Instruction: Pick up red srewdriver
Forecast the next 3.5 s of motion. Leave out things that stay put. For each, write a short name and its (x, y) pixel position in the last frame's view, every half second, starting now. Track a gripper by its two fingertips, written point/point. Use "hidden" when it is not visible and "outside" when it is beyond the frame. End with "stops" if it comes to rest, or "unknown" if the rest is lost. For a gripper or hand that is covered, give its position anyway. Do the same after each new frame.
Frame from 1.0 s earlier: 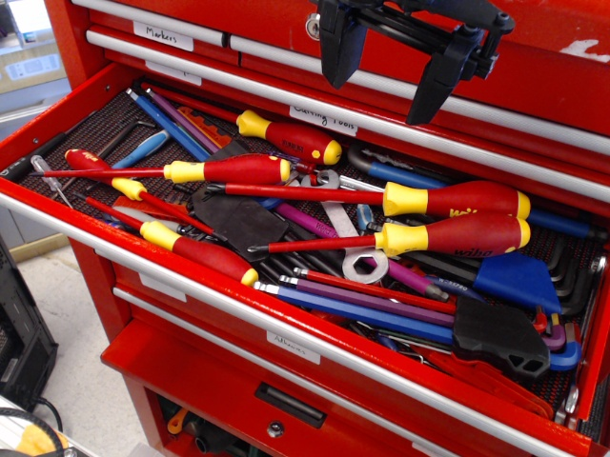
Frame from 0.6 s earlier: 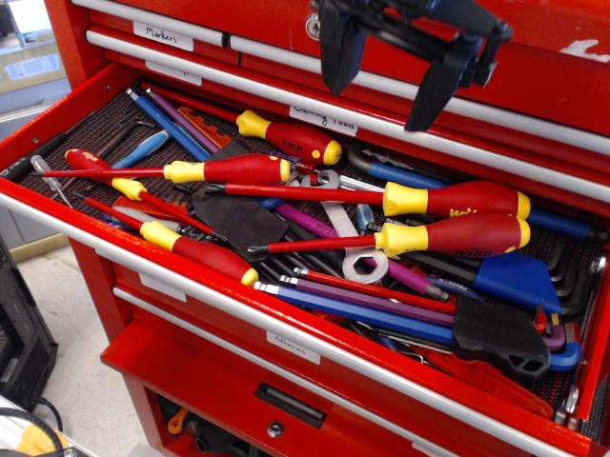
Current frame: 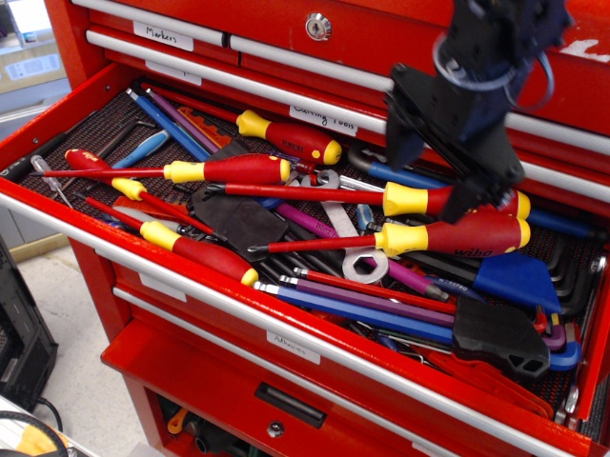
red and yellow screwdriver: (424, 237) (424, 237) (430, 236) (435, 237) (436, 241) (420, 197) (407, 159) (376, 96)
red tool drawer: (305, 248) (305, 248) (308, 245) (309, 243) (305, 248) (295, 263) stops
black robot gripper: (396, 167)/(448, 222) (392, 197)/(436, 246) (394, 215)/(438, 260) (401, 229)/(440, 268) (412, 242)/(438, 273) (402, 207)/(422, 230) (389, 165)/(409, 188) (356, 102)/(377, 125)

